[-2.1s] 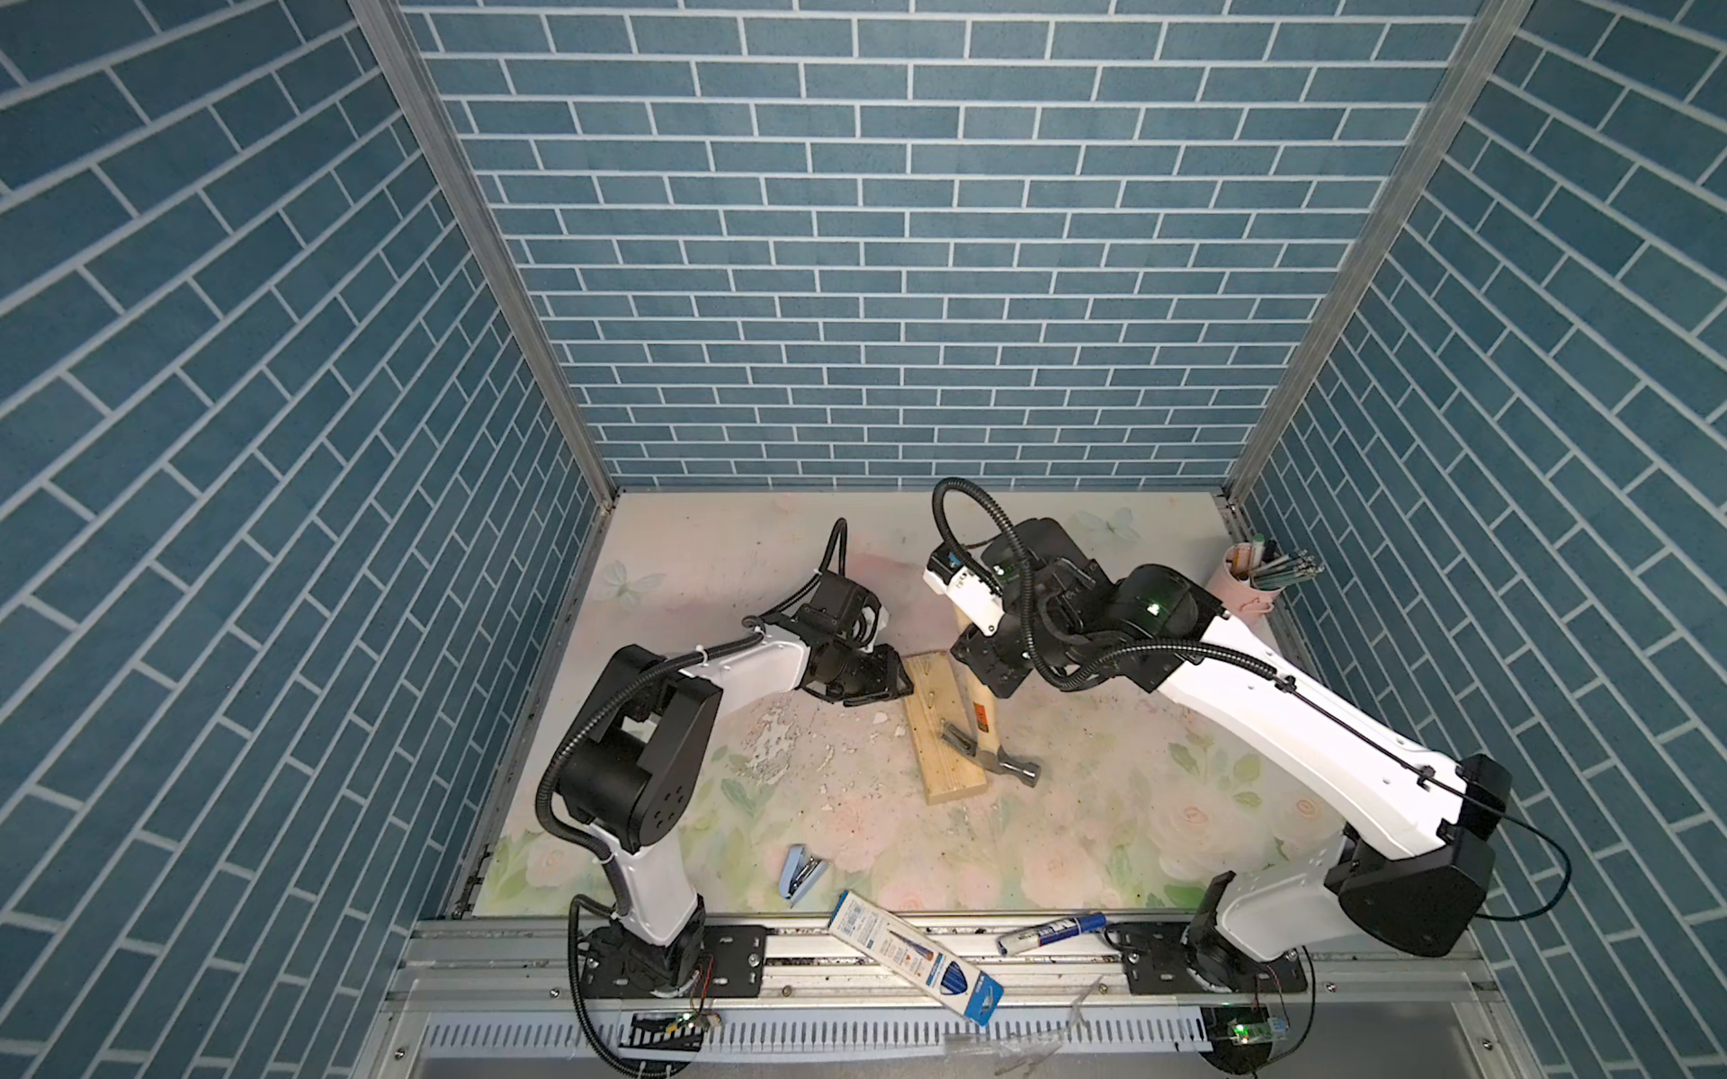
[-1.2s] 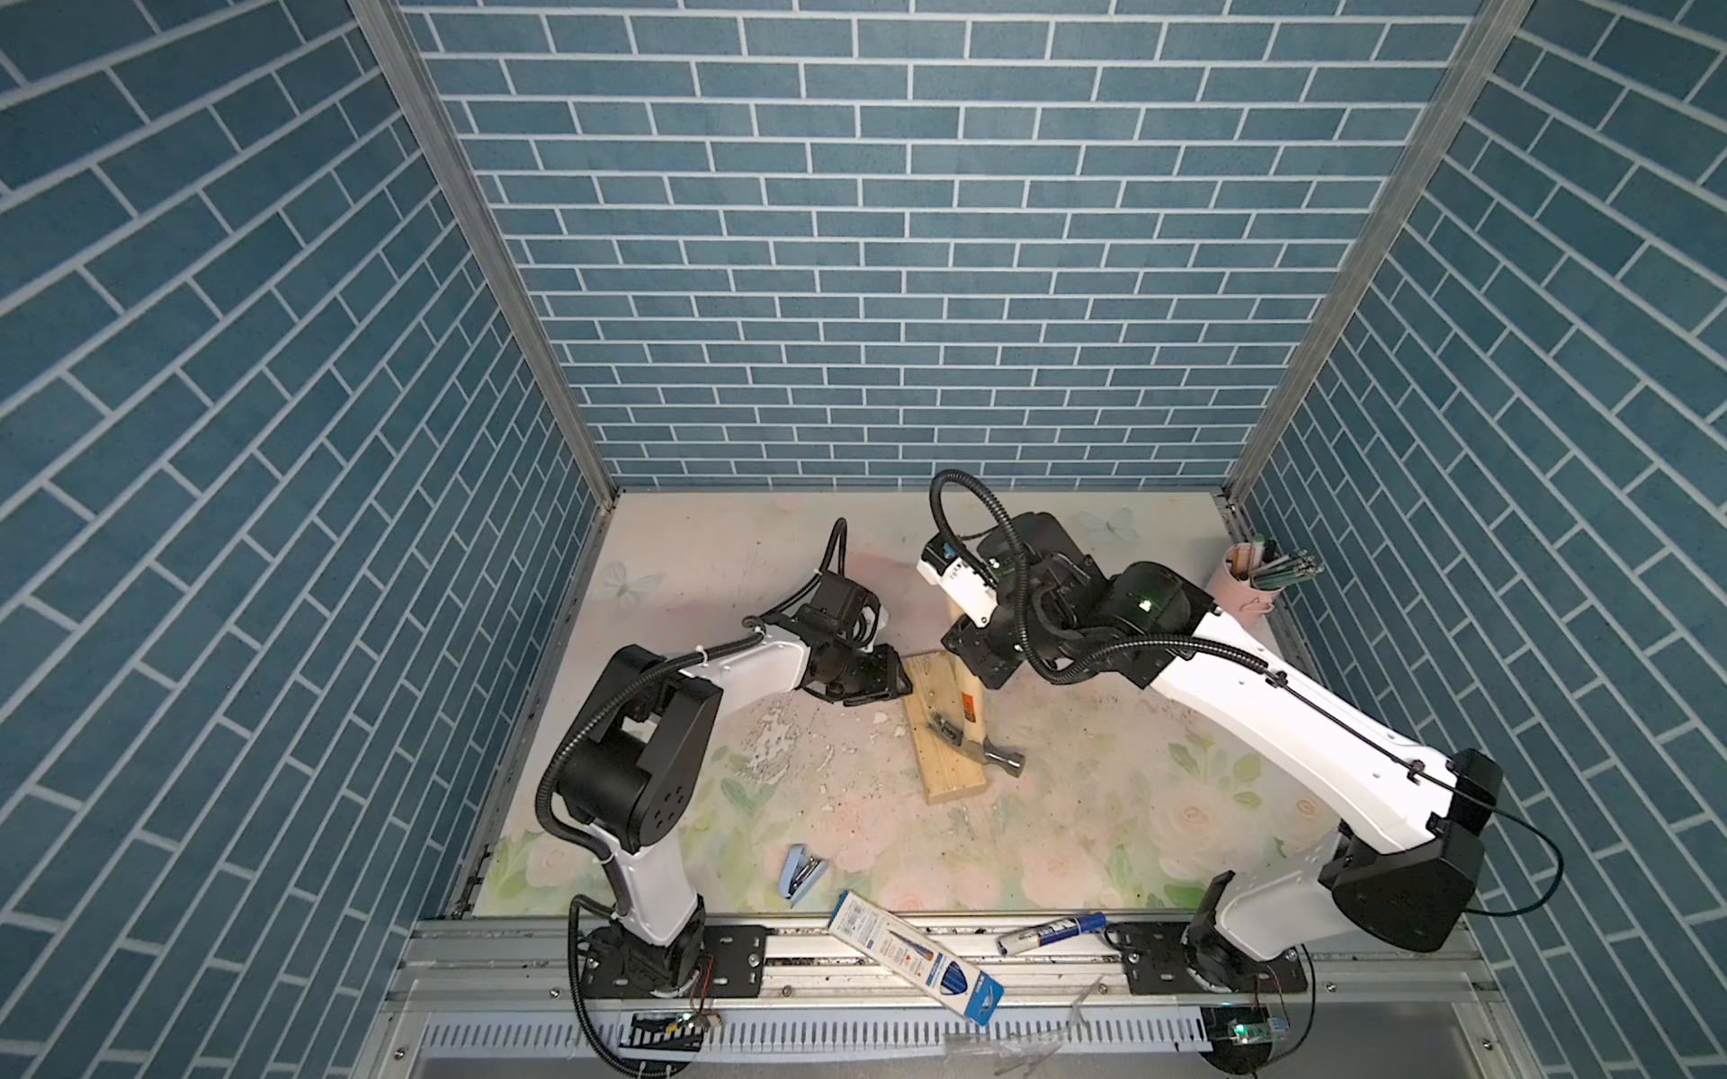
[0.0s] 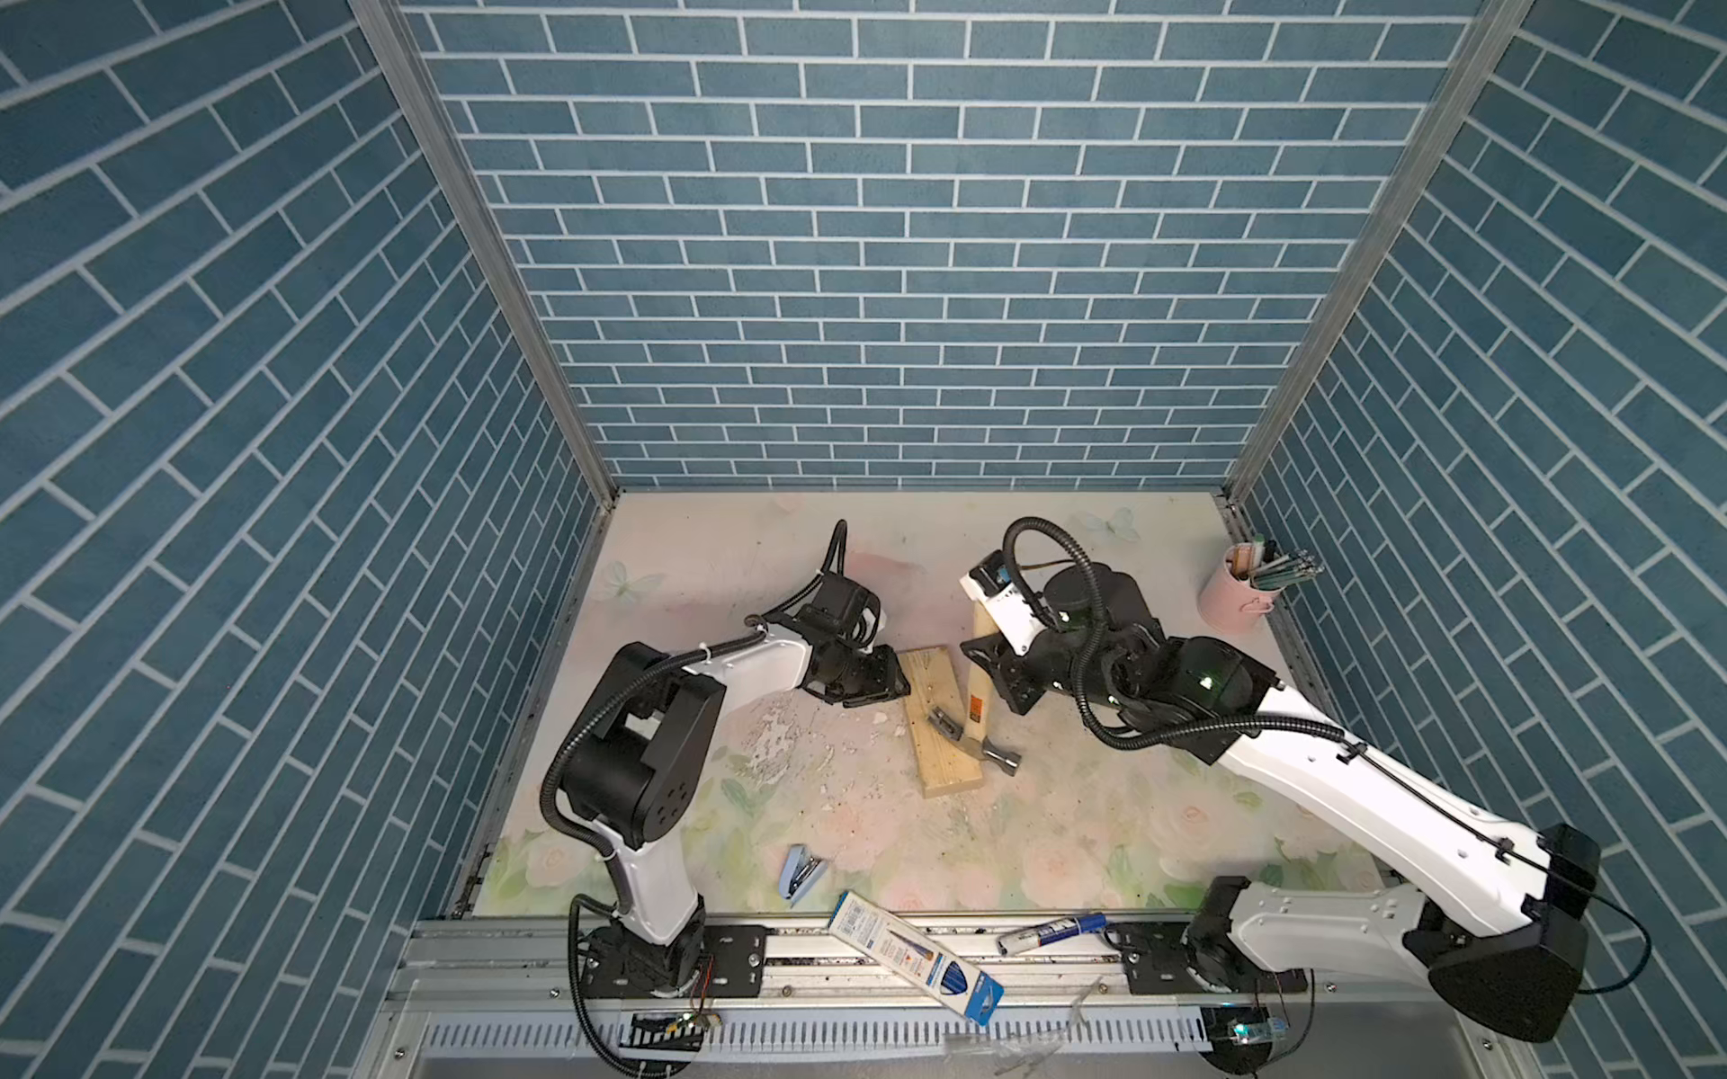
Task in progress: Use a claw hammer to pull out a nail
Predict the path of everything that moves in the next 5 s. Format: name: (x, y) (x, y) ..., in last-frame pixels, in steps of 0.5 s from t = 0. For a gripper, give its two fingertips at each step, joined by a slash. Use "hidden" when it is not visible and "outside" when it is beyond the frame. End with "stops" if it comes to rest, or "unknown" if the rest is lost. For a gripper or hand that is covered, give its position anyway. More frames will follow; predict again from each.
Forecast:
claw hammer with wooden handle: (977, 688) (985, 692) (992, 694) (998, 697) (1003, 701) (1005, 703) (1008, 705) stops
robot's right gripper: (967, 645)/(978, 634) (977, 651)/(989, 639) (984, 656)/(996, 645) (991, 661)/(1002, 649) (997, 665)/(1008, 653) (1002, 667)/(1013, 655) (1008, 672)/(1019, 661) (1012, 674)/(1024, 662) (1016, 675)/(1029, 663) stops

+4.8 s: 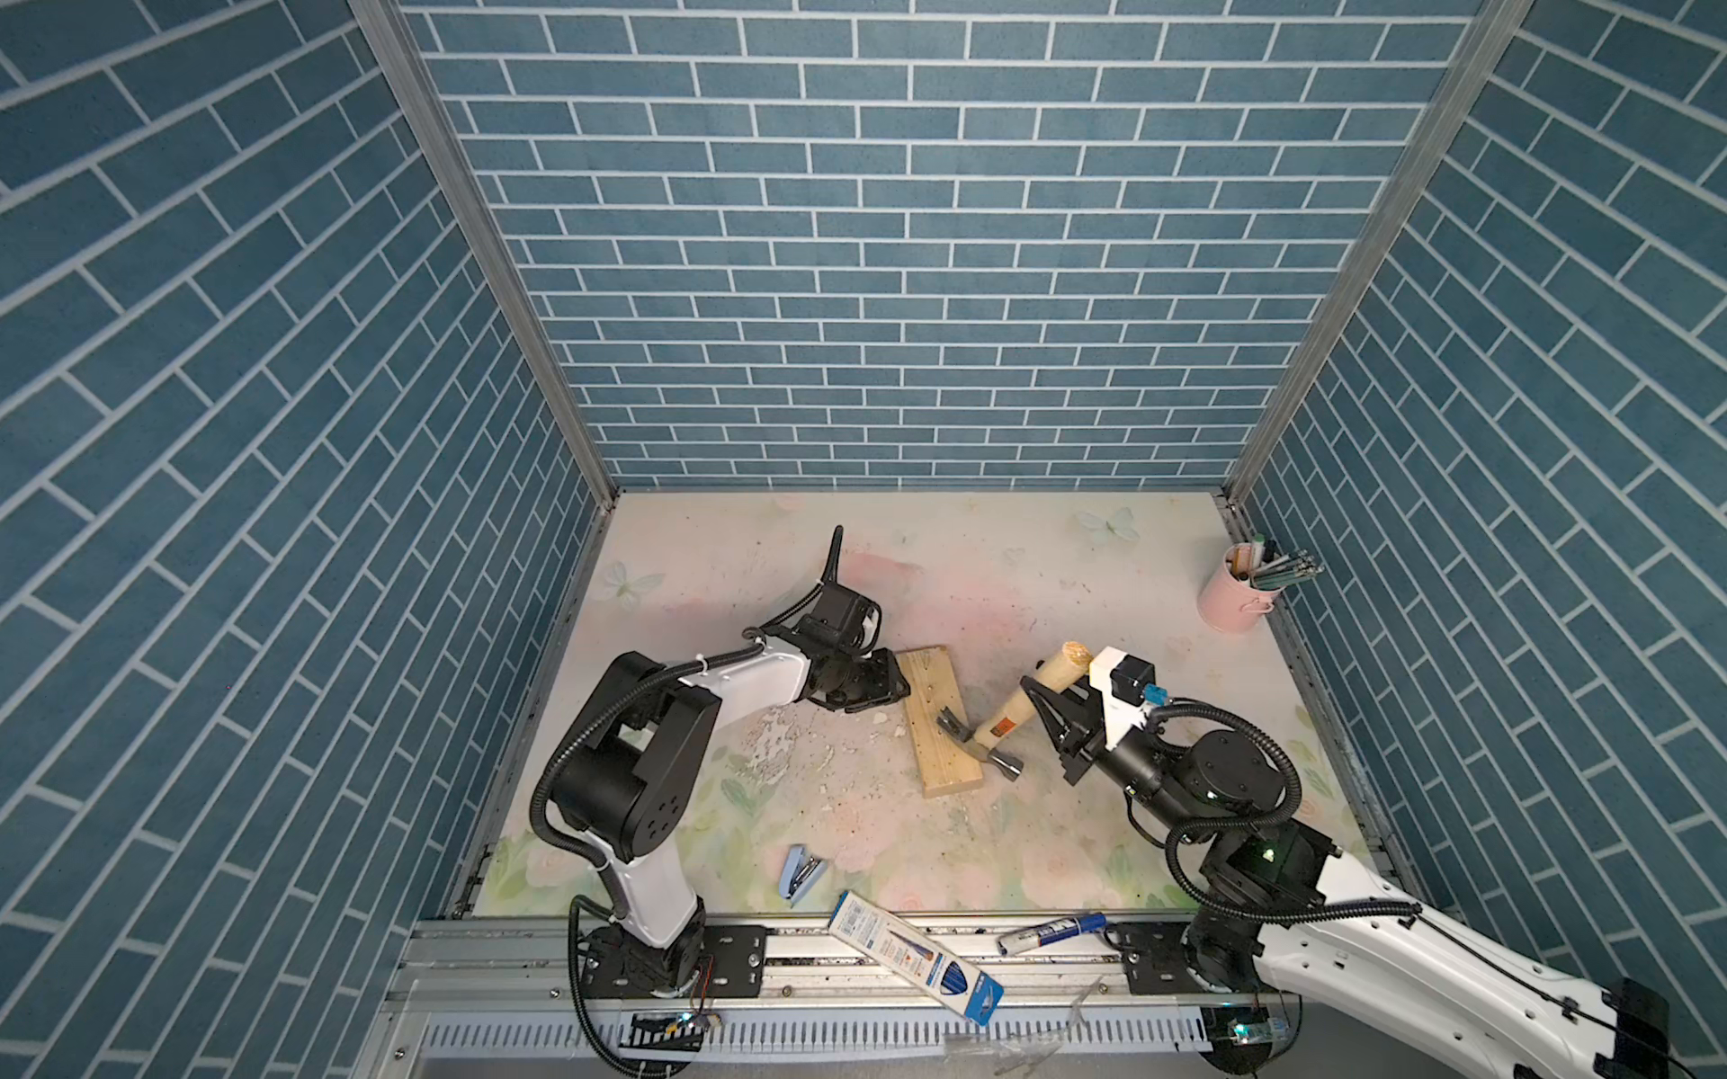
claw hammer with wooden handle: (1017, 712) (1021, 712) (1023, 709) (1019, 706) (1002, 693) (990, 687) (984, 685) (982, 684) (983, 693) (986, 704) (989, 710)
robot's right gripper: (1023, 679)/(1036, 668) (1030, 680)/(1042, 669) (1033, 678)/(1045, 667) (1028, 670)/(1041, 660) (1006, 647)/(1019, 639) (986, 632)/(1000, 625) (979, 630)/(994, 622) (975, 626)/(991, 619) (975, 640)/(991, 633) (975, 659)/(991, 651) (979, 672)/(994, 663)

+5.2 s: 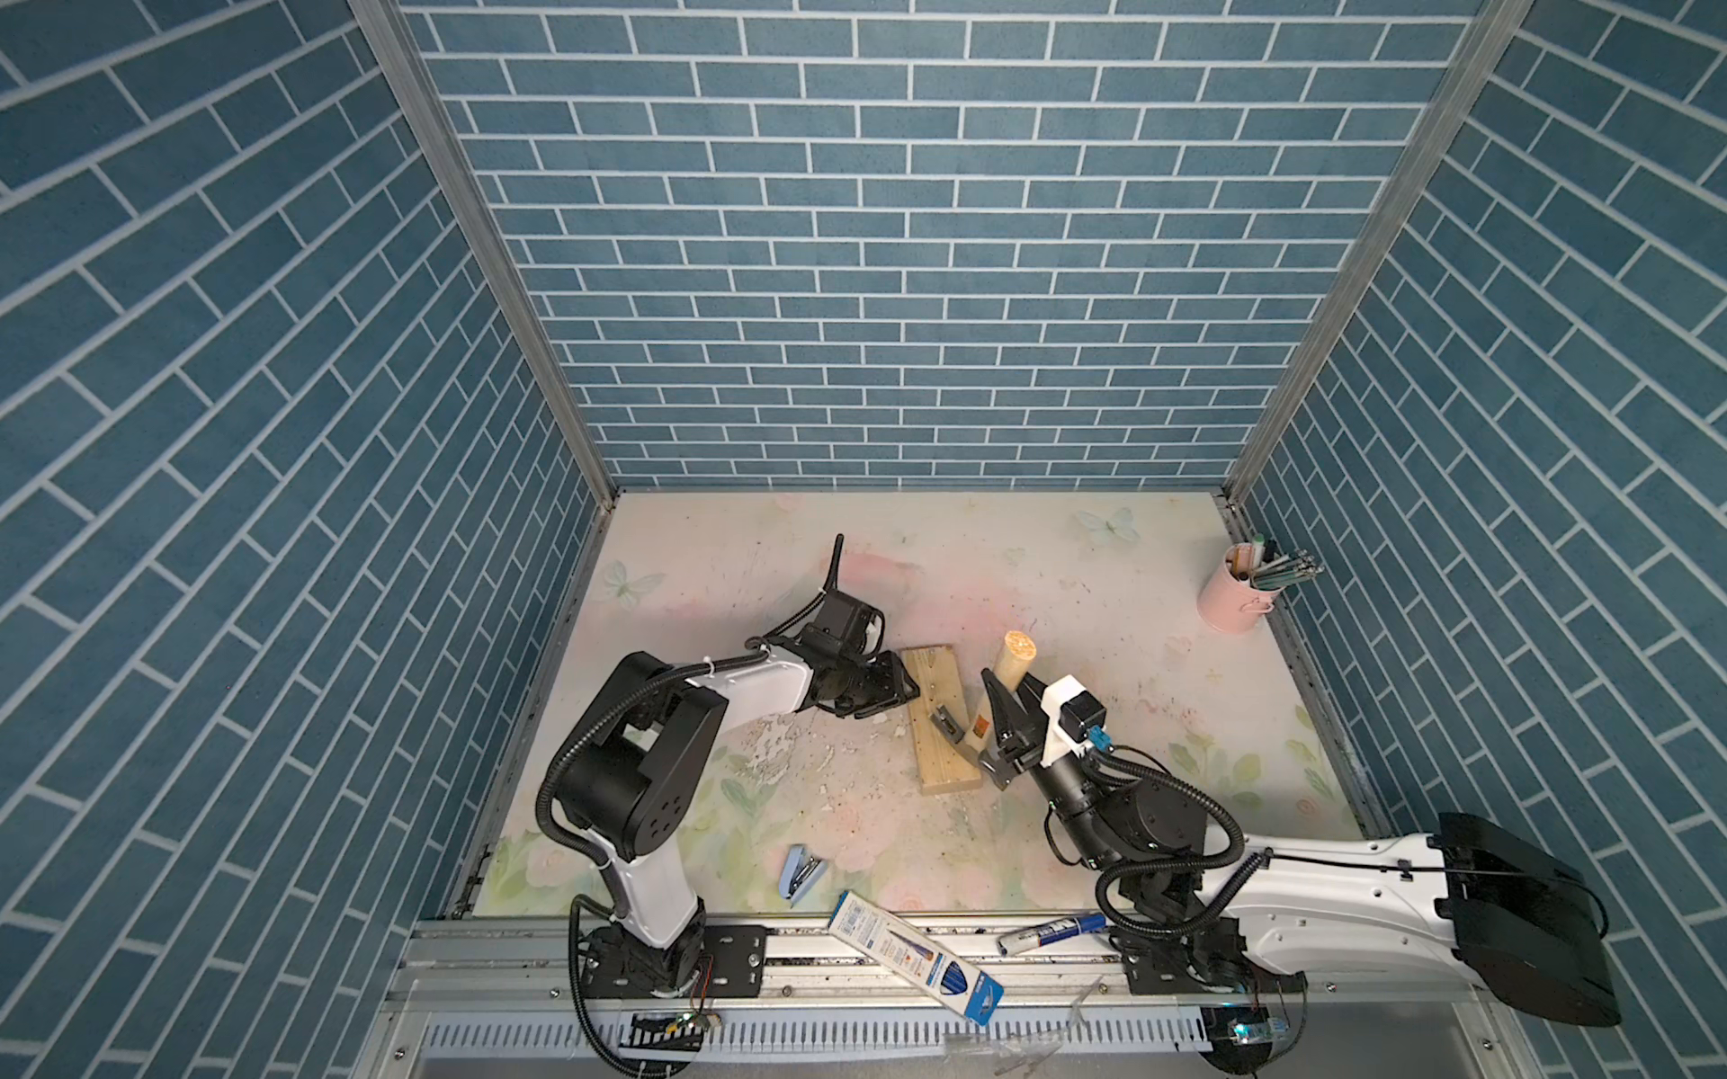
claw hammer with wooden handle: (990, 712) (996, 718) (994, 716) (984, 713) (971, 703) (967, 687) (975, 672) (988, 664) (997, 664) (1002, 670) (1006, 677)
robot's right gripper: (981, 676)/(997, 666) (990, 681)/(1005, 672) (988, 681)/(1004, 672) (970, 673)/(986, 663) (945, 665)/(961, 654) (948, 624)/(963, 615) (955, 606)/(970, 598) (973, 590)/(988, 583) (983, 589)/(998, 583) (995, 609)/(1010, 603) (998, 621)/(1014, 614)

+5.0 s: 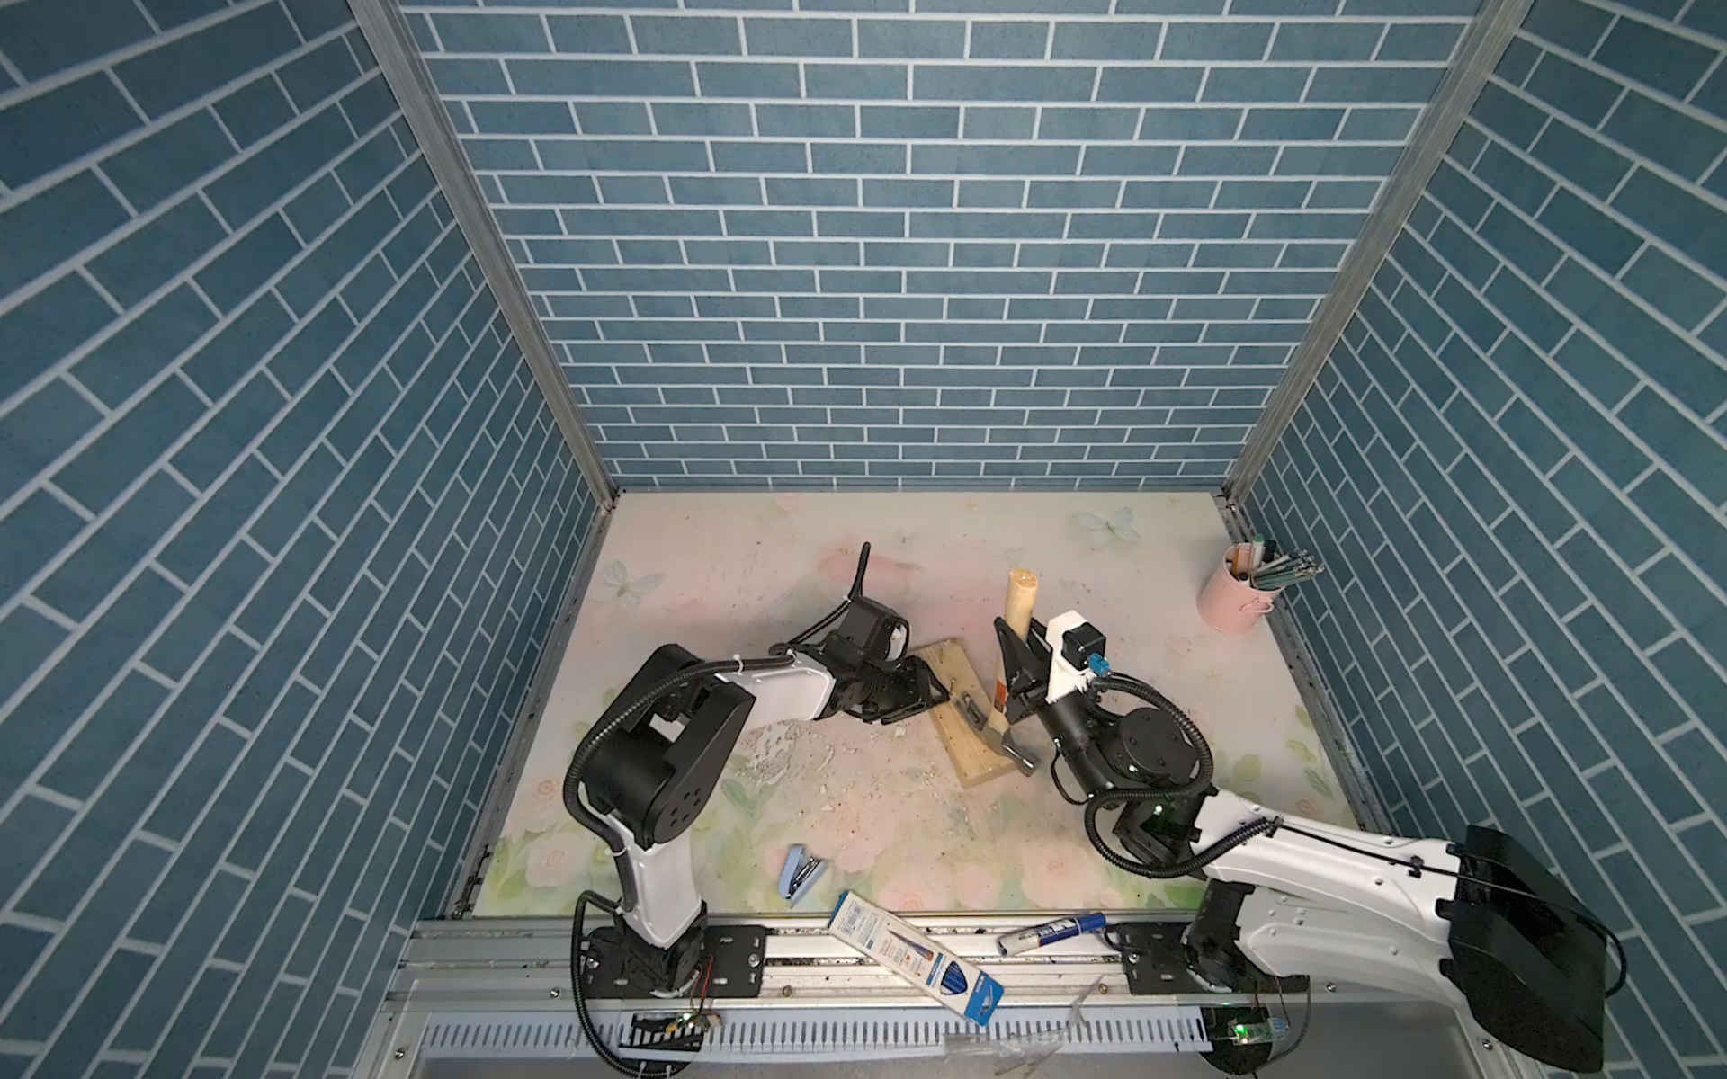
claw hammer with wooden handle: (1006, 677) (1006, 681) (1006, 685) (1008, 687) (1011, 688) (1010, 685) (1009, 681) (1007, 678) (1006, 668) (1009, 651) (1029, 628)
robot's right gripper: (998, 621)/(1014, 614) (998, 625)/(1013, 618) (1000, 630)/(1016, 622) (1001, 631)/(1017, 623) (1002, 634)/(1017, 625) (999, 635)/(1014, 626) (998, 626)/(1013, 616) (994, 626)/(1010, 616) (993, 625)/(1008, 614) (998, 602)/(1013, 591) (1017, 566)/(1035, 556)

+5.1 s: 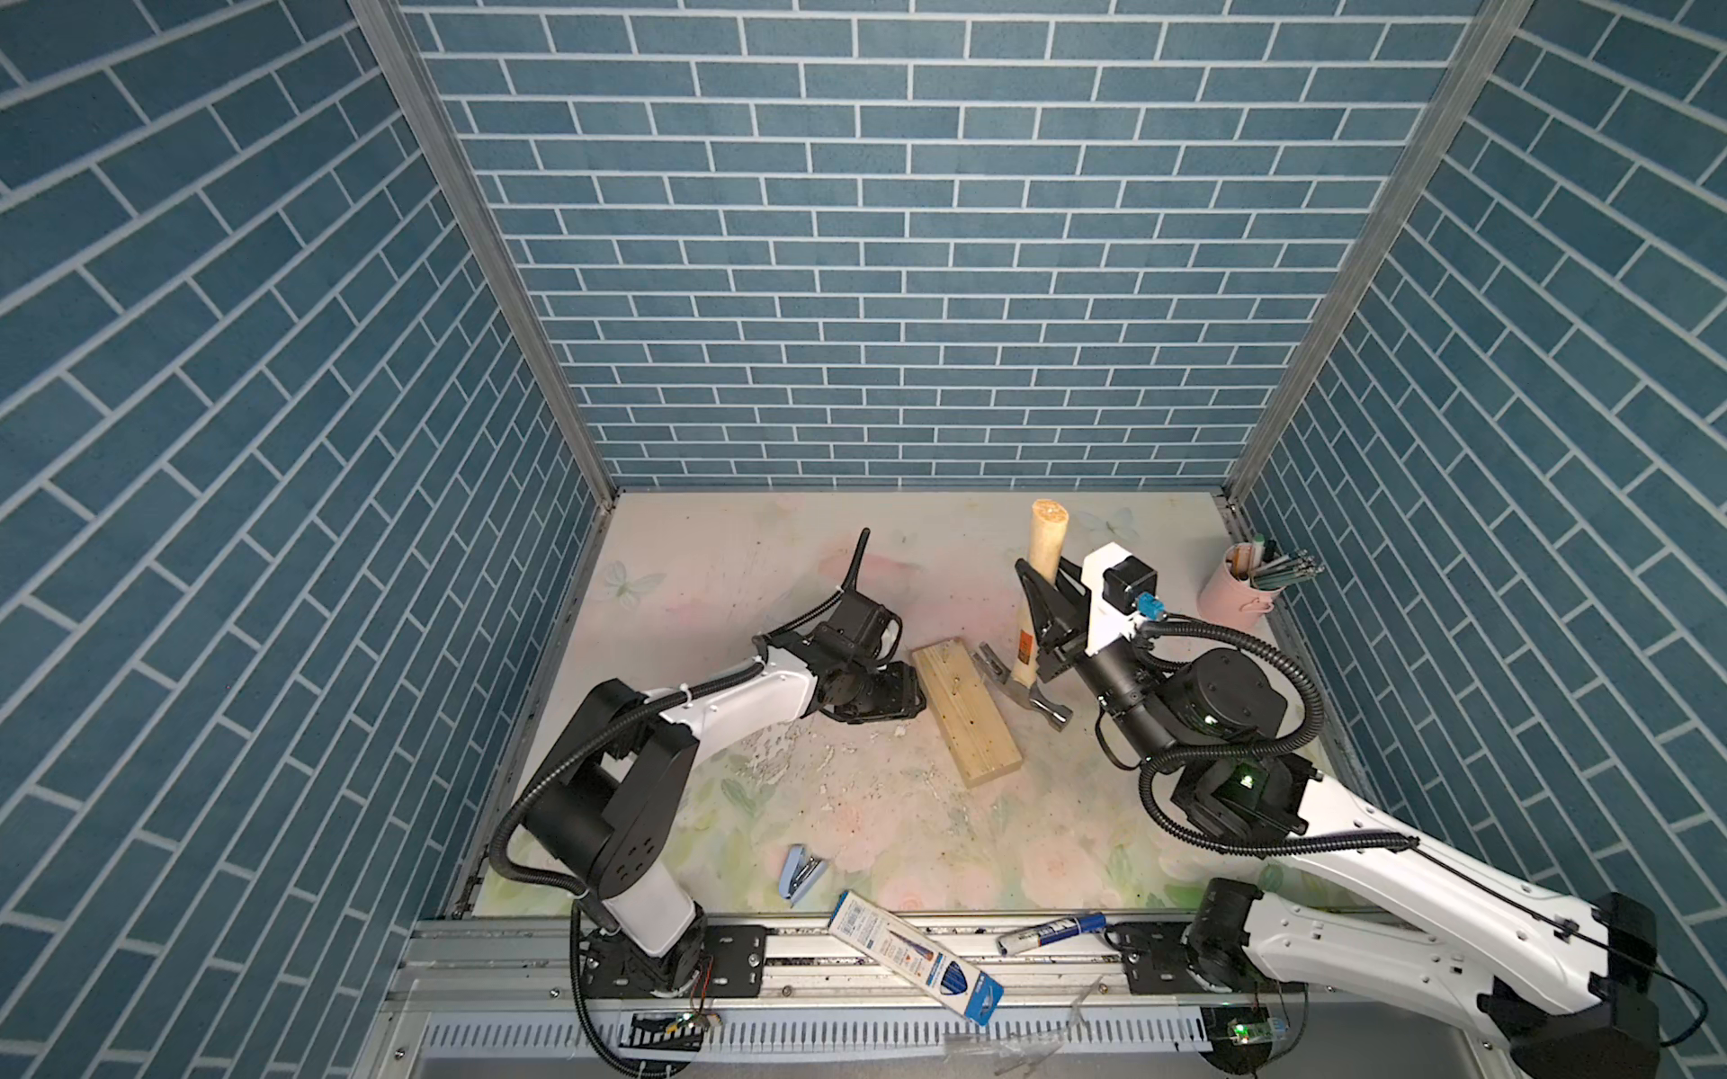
claw hammer with wooden handle: (1033, 623) (1052, 623) (1047, 615) (1033, 603) (1020, 591) stops
robot's left gripper: (892, 708)/(925, 705) (876, 686)/(911, 687) (859, 673)/(897, 677) (853, 660)/(890, 668) (864, 663)/(900, 675) (899, 669)/(928, 685) (919, 682)/(937, 696) (917, 687)/(930, 697) (921, 686)/(929, 692) stops
robot's right gripper: (1023, 560)/(1040, 550) (1042, 551)/(1059, 543) (1036, 542)/(1053, 535) (1024, 533)/(1039, 528) (1026, 515)/(1038, 513) stops

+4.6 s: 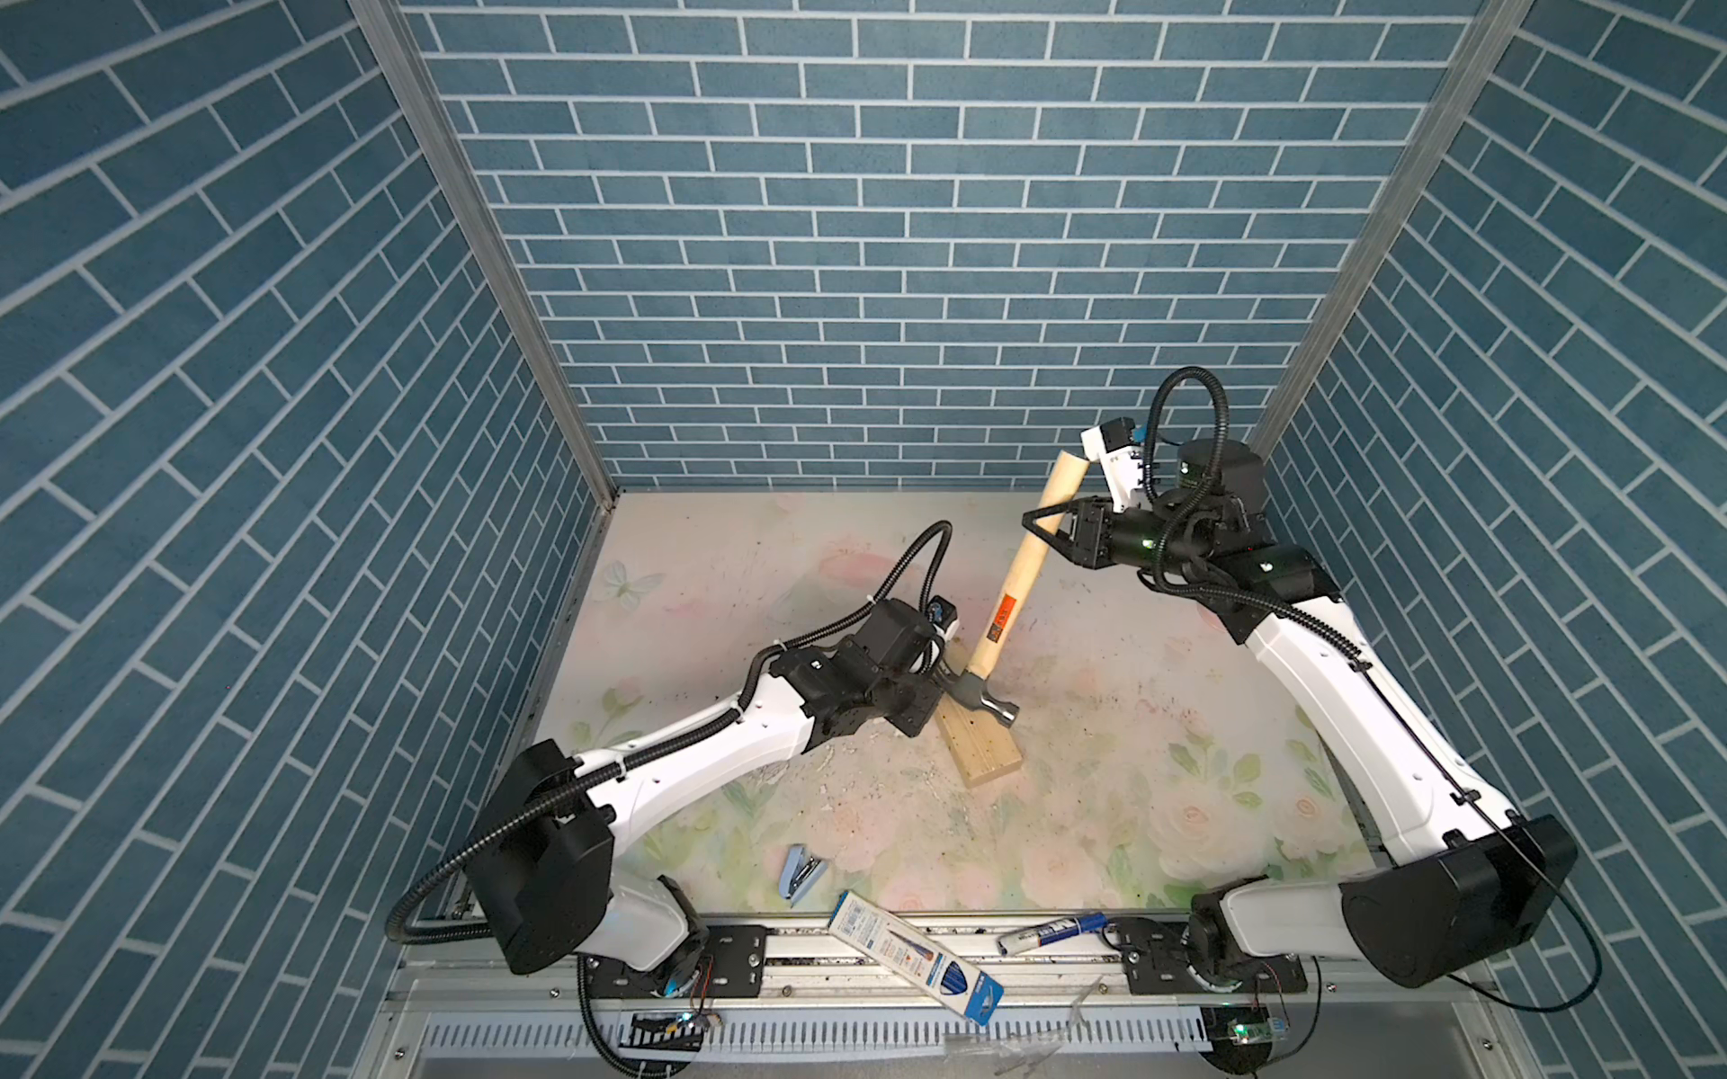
claw hammer with wooden handle: (1012, 596) (1016, 599) (1020, 602) (1023, 605) (1023, 610) (1024, 612) (1028, 610) (1028, 610) (1031, 615) (1037, 624) (1042, 633)
robot's left gripper: (925, 685)/(928, 686) (922, 676)/(924, 677) (898, 660)/(900, 661) (883, 671)/(885, 672) (874, 687)/(876, 688) (869, 687)/(871, 687) (865, 684)/(867, 685) (862, 683)/(865, 684) (860, 681)/(869, 682) (861, 680)/(873, 681) (872, 660)/(888, 659)
robot's right gripper: (1027, 518)/(1036, 517) (1026, 519)/(1034, 518) (1030, 520)/(1039, 520) (1038, 533)/(1049, 532) (1036, 547)/(1048, 546) (1039, 547)/(1051, 546) (1043, 546)/(1056, 545) (1045, 546)/(1058, 545) (1046, 549)/(1059, 547) (1048, 549)/(1061, 548) (1047, 566)/(1060, 563)

